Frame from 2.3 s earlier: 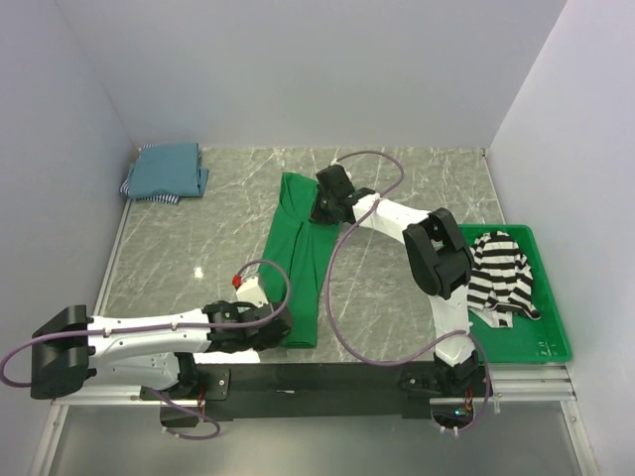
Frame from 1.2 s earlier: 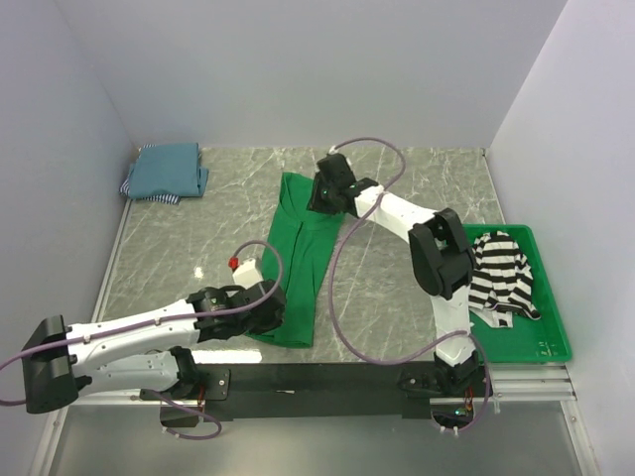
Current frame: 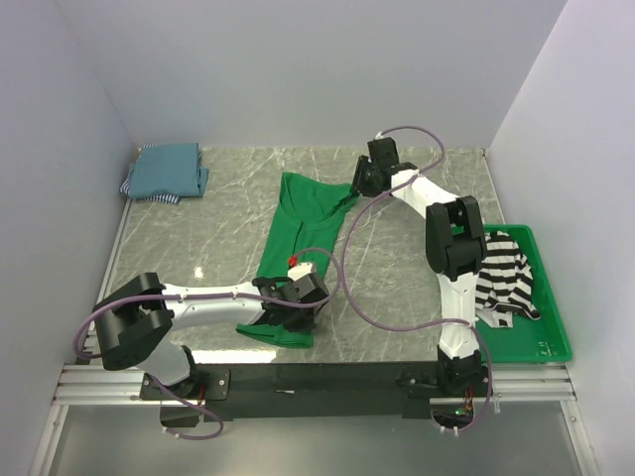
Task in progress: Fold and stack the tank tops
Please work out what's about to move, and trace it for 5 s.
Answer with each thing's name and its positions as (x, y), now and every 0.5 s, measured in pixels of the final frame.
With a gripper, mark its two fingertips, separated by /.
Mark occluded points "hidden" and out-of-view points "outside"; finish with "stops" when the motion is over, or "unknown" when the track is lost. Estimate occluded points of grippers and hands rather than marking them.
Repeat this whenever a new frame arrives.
green tank top: (299, 260) (299, 259) (300, 259) (300, 259) (300, 258) (310, 242) (315, 236) stops
robot's left gripper: (311, 328)/(311, 328) (308, 332)/(308, 332) (310, 334)/(310, 334) (307, 335)/(307, 335) (309, 335)/(309, 335) (340, 296)/(349, 296) (286, 274)/(297, 269) (261, 286)/(272, 281) (254, 298)/(270, 290) (260, 297)/(265, 294) (264, 294)/(264, 294)
robot's right gripper: (352, 191)/(362, 194) (357, 194)/(357, 194) (354, 188)/(356, 188) (342, 189)/(346, 191) (341, 191)/(345, 193) (352, 170)/(359, 175) (344, 150)/(357, 160) (351, 182)/(365, 192) (342, 274)/(359, 279) (322, 309)/(340, 313) (315, 309)/(324, 311)

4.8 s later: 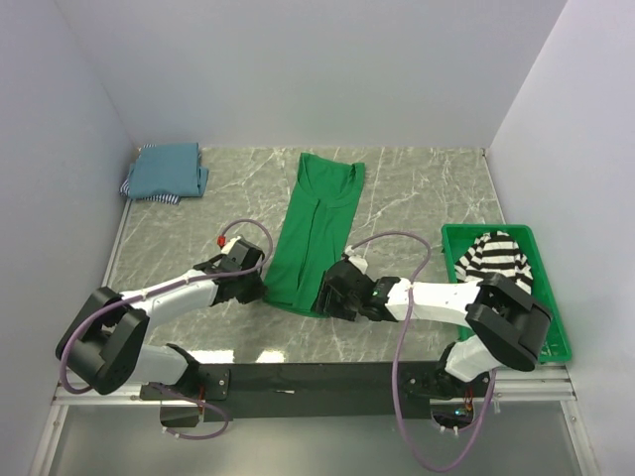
green tank top: (315, 236) (315, 238) (314, 262) (315, 247) (319, 233) (319, 229) stops
robot's left gripper: (264, 294)/(264, 294) (266, 299)/(266, 299) (267, 329)/(267, 329) (274, 281)/(274, 281) (290, 231)/(290, 231) (281, 217)/(296, 208) (278, 239)/(288, 233) (274, 273)/(289, 264) (279, 272)/(285, 268) (284, 268)/(284, 268) (286, 269)/(286, 269)
robot's right gripper: (313, 309)/(330, 313) (324, 314)/(324, 314) (333, 345)/(333, 345) (334, 296)/(334, 296) (344, 250)/(344, 250) (341, 220)/(353, 224) (337, 239)/(350, 240) (343, 278)/(356, 279) (343, 279)/(355, 281) (339, 276)/(351, 281) (341, 276)/(344, 277)

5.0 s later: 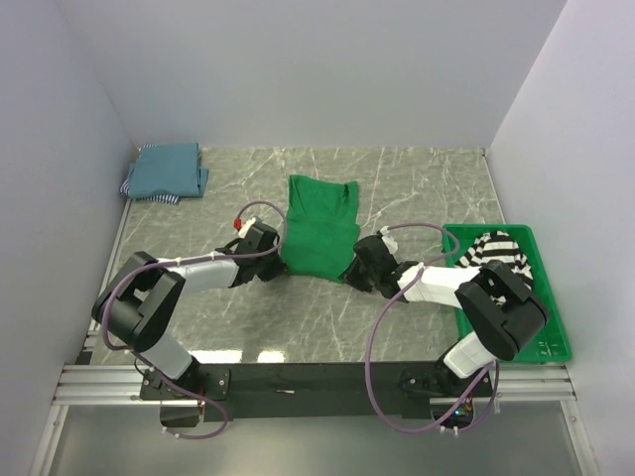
green tank top: (320, 228) (313, 254) (303, 283) (298, 272) (296, 260) (295, 255) (295, 255) (297, 254) (301, 252) (303, 250) (273, 226)
robot's left gripper: (286, 270)/(286, 270) (285, 295)/(285, 295) (284, 337)/(284, 337) (278, 302)/(278, 302) (258, 235)/(259, 234) (237, 229)/(252, 214) (249, 269)/(266, 255) (254, 265)/(271, 250) (267, 257)/(281, 245) (275, 251)/(275, 251) (257, 226)/(257, 226)
robot's right gripper: (342, 277)/(344, 278) (349, 289)/(349, 289) (342, 322)/(342, 322) (336, 288)/(336, 288) (319, 217)/(319, 217) (325, 211)/(334, 212) (315, 236)/(325, 236) (325, 246)/(334, 246) (329, 243)/(337, 243) (328, 242)/(337, 242) (322, 225)/(340, 226)

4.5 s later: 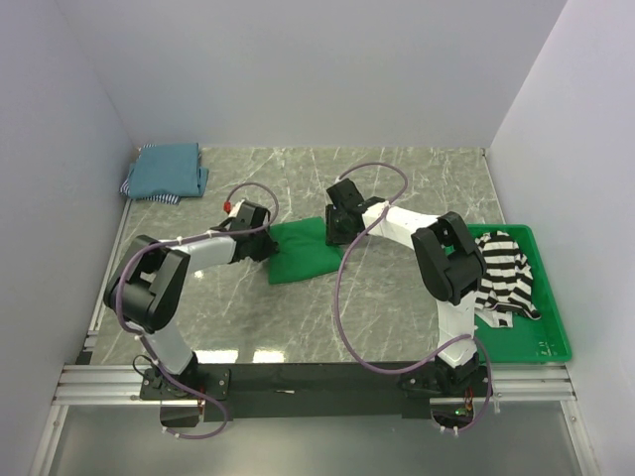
green tank top: (304, 250) (271, 225) (238, 200) (216, 175) (200, 162) (189, 162) (180, 164) (174, 166) stops
robot's left gripper: (275, 251)/(275, 251) (255, 223)/(255, 223) (212, 181)/(212, 181) (194, 152)/(194, 152) (183, 134)/(183, 134) (165, 136)/(165, 136) (144, 147)/(154, 144) (135, 137)/(156, 125) (254, 167)/(278, 157) (298, 228)/(321, 228) (298, 239)/(320, 241)
robot's right gripper: (328, 242)/(337, 242) (322, 221)/(340, 222) (325, 228)/(342, 230) (321, 235)/(338, 236) (318, 235)/(335, 236) (318, 236)/(334, 237) (317, 241)/(333, 242) (318, 240)/(335, 240) (367, 220)/(388, 227) (488, 249)/(502, 270) (488, 260)/(499, 279)

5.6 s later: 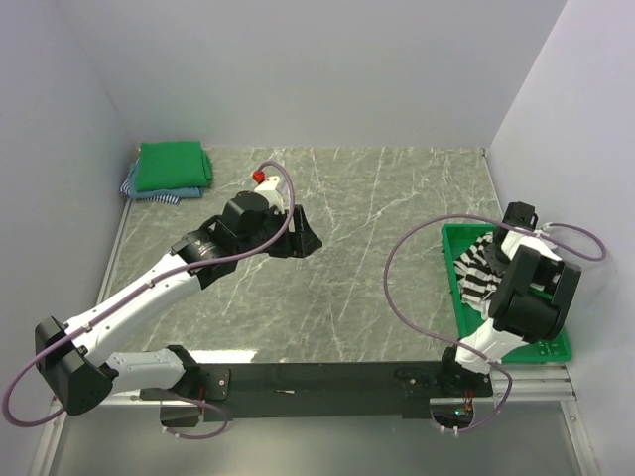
black-and-white striped tank top: (494, 276) (474, 233) (381, 196) (343, 243) (346, 239) (336, 240) (322, 243) stops
robot's left gripper: (298, 241)/(321, 243) (278, 224)/(300, 223) (254, 213)/(276, 206) (298, 269)/(317, 264) (306, 279)/(319, 276) (281, 223)/(281, 223) (273, 185)/(285, 181) (278, 301)/(290, 296) (288, 308)/(296, 303) stops
robot's right gripper: (493, 268)/(493, 268) (503, 189)/(503, 189) (392, 161)/(411, 172) (377, 249)/(398, 255) (379, 263)/(397, 268) (368, 273)/(368, 273) (338, 253)/(358, 256) (389, 249)/(407, 255) (389, 253)/(405, 259) stops

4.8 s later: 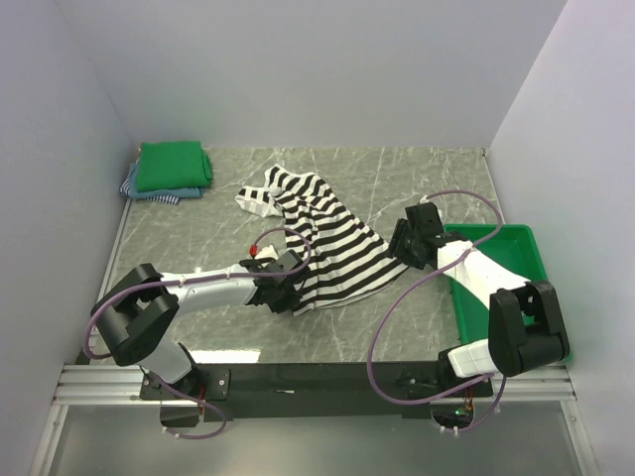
black-and-white striped tank top: (323, 242) (323, 242) (322, 242) (313, 243) (306, 243) (307, 243) (331, 203) (314, 209) (309, 146) (306, 168) (314, 242)
robot's left gripper: (290, 306)/(294, 304) (291, 306)/(299, 302) (293, 300)/(293, 300) (249, 280)/(249, 280) (236, 276)/(236, 276) (238, 269)/(238, 269) (219, 146)/(219, 146) (202, 108)/(202, 108) (217, 61)/(217, 61) (222, 169)/(222, 169) (239, 288)/(239, 288)
robot's right gripper: (388, 255)/(404, 261) (388, 256)/(404, 262) (387, 255)/(402, 261) (387, 263)/(402, 269) (374, 278)/(390, 282) (378, 282)/(378, 282) (419, 160)/(419, 160) (429, 116)/(429, 116) (391, 47)/(391, 47) (389, 184)/(389, 184) (387, 300)/(387, 300)

